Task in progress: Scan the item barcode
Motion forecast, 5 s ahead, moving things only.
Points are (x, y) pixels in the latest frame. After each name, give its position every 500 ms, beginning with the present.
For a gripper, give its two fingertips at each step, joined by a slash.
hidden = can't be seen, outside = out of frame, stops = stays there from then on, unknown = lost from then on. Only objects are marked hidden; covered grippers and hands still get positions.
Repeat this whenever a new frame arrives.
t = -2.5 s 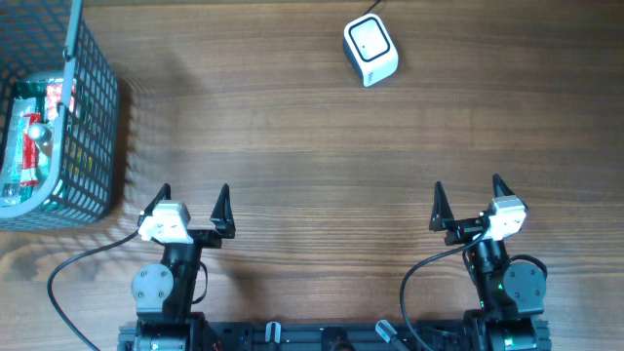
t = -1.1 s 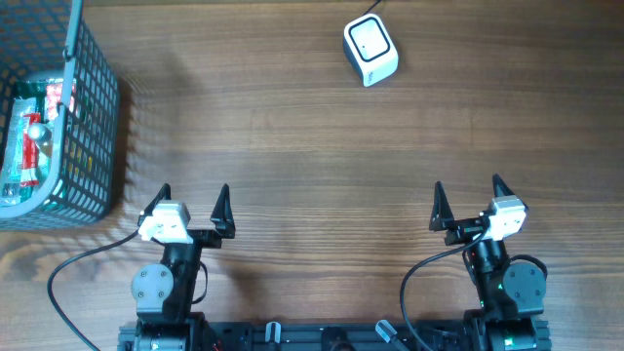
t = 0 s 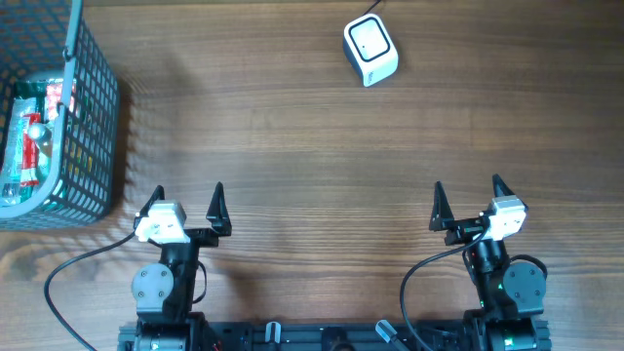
robot's left gripper: (164, 187)/(214, 185) (164, 187)/(214, 185) (96, 183)/(170, 190) outside/(88, 132) outside/(100, 31) outside outside/(1, 86) (12, 145)/(59, 122) (38, 151)/(68, 137) (47, 146)/(62, 138) outside

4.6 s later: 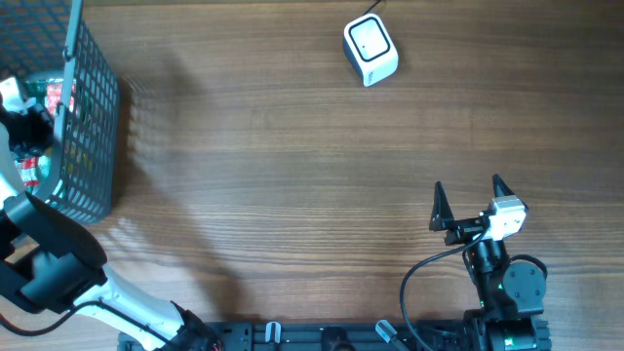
yellow bottle with silver cap: (57, 146) hidden (127, 57) (284, 116) (354, 152) (367, 162) hidden hidden hidden hidden hidden
robot's left gripper: (45, 144)/(61, 136) outside (88, 30)/(108, 25) (294, 83)/(306, 86) (354, 118)/(367, 120) (362, 129)/(374, 128) (374, 124)/(386, 124) (383, 134)/(394, 135) (389, 135)/(399, 136) (364, 144)/(410, 151) (379, 136)/(415, 157)

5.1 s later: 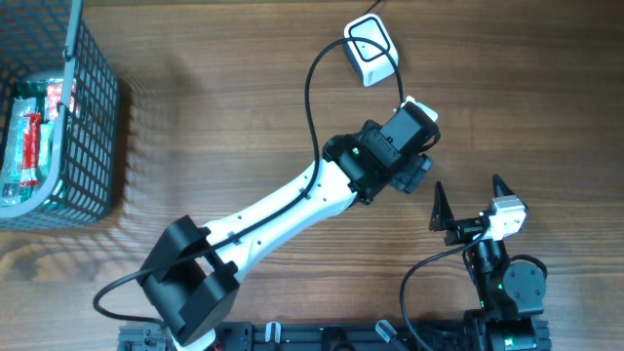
robot's left gripper: (383, 138)/(417, 162) (378, 141)/(408, 164) (392, 152)/(404, 161) (393, 163)/(405, 169) (380, 160)/(421, 179) (308, 48)/(369, 60) outside outside (24, 106)/(68, 86) (49, 113)/(90, 99) (62, 111)/(85, 103)

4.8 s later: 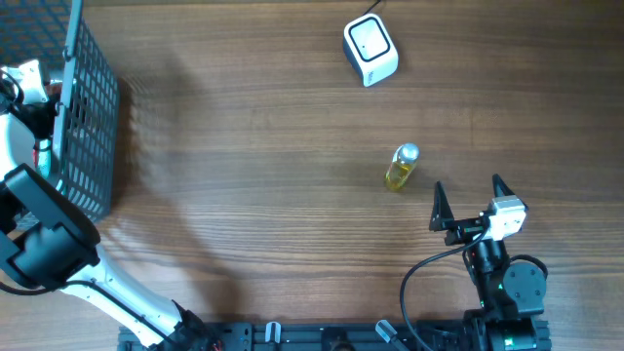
green tub with red-and-white box top: (66, 101) (105, 91) (149, 79) (239, 98) (318, 152) (350, 175) (355, 182) hidden hidden (345, 177) (343, 177)
robot's left gripper: (63, 113)/(88, 104) (12, 81)/(42, 74) (9, 43)/(45, 32) (227, 87)/(255, 90) (309, 143)/(334, 147) (334, 168)/(359, 172) (338, 174)/(361, 174) (334, 171)/(357, 171) (322, 171)/(367, 170) (326, 150)/(376, 153) (319, 139)/(367, 150)

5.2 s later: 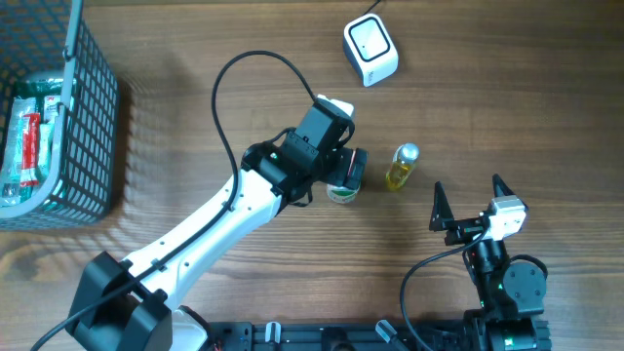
green tub with red-and-white box top: (342, 176) (342, 176) (342, 176) (337, 174) (324, 169) (314, 165) stops
robot's left gripper: (315, 144)/(360, 161) (320, 154)/(362, 176) (324, 163)/(364, 184) (333, 172)/(359, 185) (318, 166)/(340, 169) (294, 165)/(340, 165) (216, 54)/(279, 45) outside/(2, 22) outside/(18, 109) outside/(50, 142) (14, 148)/(64, 150)

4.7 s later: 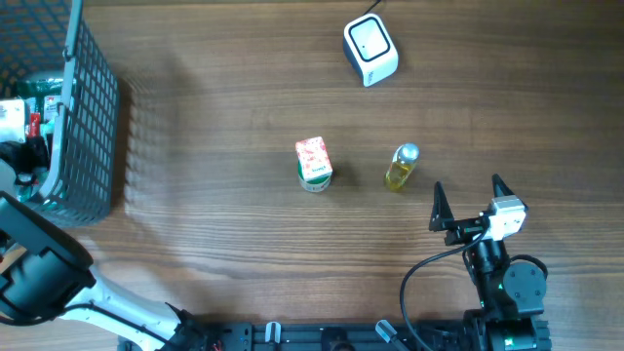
green and white flat packet: (37, 143) (37, 143) (30, 130) (26, 78) (105, 66) (182, 115) (228, 150) (229, 160) stops
red stick sachet: (30, 149) (30, 149) (30, 149) hidden hidden hidden (234, 147) (252, 156) (270, 156) stops
robot's left gripper: (11, 150)/(62, 147) (21, 157)/(69, 157) (43, 153)/(45, 153) outside (148, 62)/(151, 62) (229, 118)/(231, 118) (224, 158)/(227, 157) (226, 164)/(256, 161) (218, 152)/(258, 149) (232, 168)/(241, 168) (229, 174)/(244, 174)

